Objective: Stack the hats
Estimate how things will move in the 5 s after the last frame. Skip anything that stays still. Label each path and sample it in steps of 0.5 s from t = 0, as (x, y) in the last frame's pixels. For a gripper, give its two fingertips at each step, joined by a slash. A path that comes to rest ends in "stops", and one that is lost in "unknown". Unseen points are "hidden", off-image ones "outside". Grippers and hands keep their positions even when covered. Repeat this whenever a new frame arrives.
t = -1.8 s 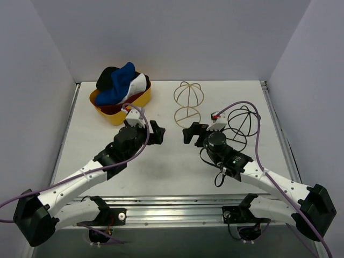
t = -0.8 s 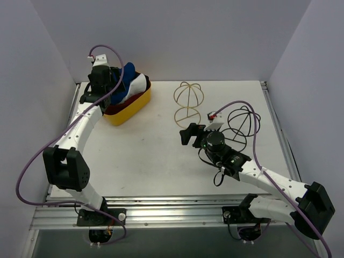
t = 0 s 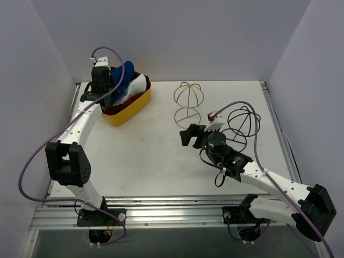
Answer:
blue bucket hat: (118, 84) (121, 77) (146, 106) (160, 123) (160, 123) (162, 123) (161, 123) (160, 124) (164, 119) (165, 91) (171, 86)
robot's left gripper: (113, 88)/(113, 88) (110, 74)/(110, 74) (141, 112)/(141, 112) (146, 118)/(146, 118) (146, 117)/(146, 117) (149, 114)/(149, 114) (150, 114)/(150, 114) (151, 114)/(151, 114) (153, 109)/(153, 109) (153, 80)/(153, 80) (159, 73)/(159, 73)
robot's right gripper: (180, 132)/(199, 131) (180, 131)/(198, 129) (178, 123)/(192, 118) (175, 125)/(187, 123) (178, 126)/(190, 124) (180, 124)/(189, 123) (181, 122)/(190, 120) (181, 122)/(186, 121) (188, 111)/(189, 111) (185, 80)/(186, 80) (194, 73)/(196, 73)

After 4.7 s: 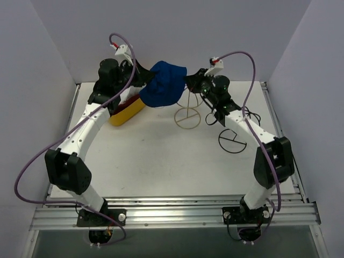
blue bucket hat: (163, 84) (174, 87) (182, 89) (186, 92) (195, 96) (195, 93) (192, 94) (191, 99) (191, 101) (190, 102) (188, 103)
robot's left gripper: (154, 73)/(154, 73) (163, 76)/(163, 76) (167, 79)/(174, 79) (162, 83)/(171, 84) (153, 90)/(162, 89) (166, 88)/(173, 88) (165, 85)/(172, 83) (169, 85)/(179, 84) (154, 78)/(166, 77) (134, 79)/(147, 77) (116, 87)/(128, 82)
robot's right gripper: (184, 77)/(186, 77) (202, 76)/(204, 76) (208, 88)/(209, 88) (214, 90)/(215, 91) (220, 91)/(222, 91) (220, 85)/(221, 85) (213, 84)/(214, 85) (211, 91)/(212, 92) (216, 89)/(221, 92) (187, 73)/(196, 73) (178, 84)/(187, 81)

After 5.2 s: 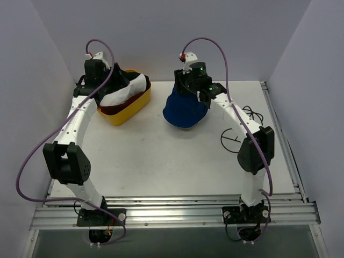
dark red bucket hat: (123, 101) (123, 101) (123, 101) (123, 101) (123, 101) (123, 100) (124, 97) (125, 93) (127, 96) (126, 93) (125, 91)
white hat: (125, 91) (125, 91) (125, 91) (125, 91) (125, 91) (125, 90) (125, 81) (122, 68) (122, 74) (119, 73) (117, 71)
black hat: (119, 81) (119, 81) (119, 81) (119, 81) (119, 81) (119, 81) (120, 79) (123, 74) (124, 78) stops
robot's left gripper: (116, 87)/(128, 82) (117, 89)/(129, 84) (119, 94)/(132, 92) (117, 102)/(130, 104) (116, 102)/(128, 106) (123, 91)/(134, 92) (126, 91)/(126, 91) (121, 76)/(121, 76) (118, 81)/(125, 81) (127, 83)/(128, 83) (125, 77)/(125, 77)
robot's right gripper: (175, 86)/(183, 83) (175, 84)/(184, 81) (166, 102)/(176, 98) (164, 133)/(173, 127) (168, 134)/(177, 128) stops

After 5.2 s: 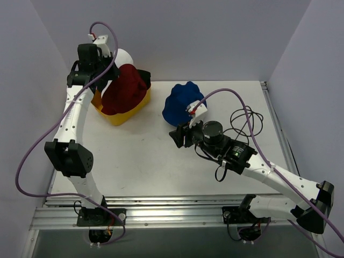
dark red bucket hat: (124, 90) (125, 93) (127, 95) (129, 97) (128, 87) (127, 81) (134, 91) (148, 92) (169, 96) (180, 89) (186, 99)
white hat: (116, 71) hidden hidden (118, 85) (116, 91) (116, 95) (117, 94) (118, 93) stops
robot's left gripper: (120, 72)/(120, 72) (104, 82)/(115, 80) (127, 77)/(141, 79) (129, 89)/(137, 91) (129, 82)/(129, 82) (124, 72)/(124, 72) (130, 85)/(130, 85) (132, 85)/(132, 85) (154, 86)/(154, 86) (165, 77)/(165, 77) (168, 85)/(171, 84)
robot's right gripper: (170, 133)/(179, 127) (171, 132)/(180, 127) (171, 132)/(180, 127) (172, 132)/(181, 126) (172, 132)/(181, 126) (166, 125)/(175, 120) (155, 113)/(164, 108) (159, 105)/(161, 105) (182, 98)/(184, 98) (198, 89)/(199, 89) (200, 91)/(202, 91)

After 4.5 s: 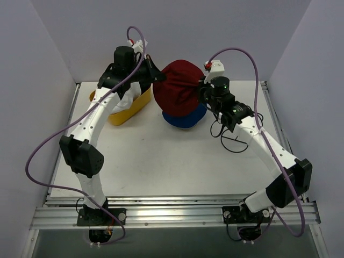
dark red bucket hat: (180, 88) (186, 99) (186, 100) (186, 101) stops
robot's left gripper: (165, 77)/(165, 77) (169, 85)/(171, 84) (151, 93)/(161, 90) (157, 101)/(165, 98) (159, 102)/(166, 100) (163, 103)/(167, 101) (166, 102)/(166, 102) (166, 102)/(166, 102) stops
robot's right gripper: (197, 89)/(199, 89) (200, 91)/(202, 91) (209, 85)/(216, 86) (210, 82)/(217, 85) (209, 82)/(216, 86) (210, 83)/(215, 88) (207, 87)/(212, 91) (205, 88)/(210, 92) (205, 88)/(207, 91) (203, 90)/(203, 91) (205, 93)/(206, 93)

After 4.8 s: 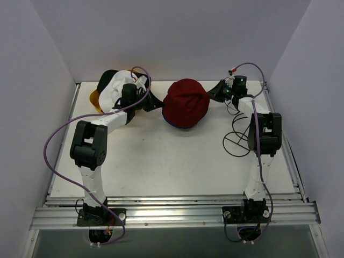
robot's left gripper: (164, 104)/(164, 104) (165, 104)/(165, 104) (165, 100)/(165, 100) (165, 101)/(165, 101) (165, 101)/(165, 101) (165, 101)/(165, 101) (164, 101)/(164, 101) (166, 104)/(166, 104) (164, 104)/(164, 104) (156, 101)/(162, 100) (134, 87)/(145, 85)
robot's right gripper: (204, 94)/(205, 95) (206, 94)/(208, 95) (211, 84)/(216, 87) (204, 85)/(208, 87) (202, 89)/(206, 92) (201, 89)/(202, 90) (204, 91)/(205, 91) (206, 93)/(207, 94) (205, 94)/(206, 94) (209, 91)/(214, 93) (215, 79)/(221, 81)

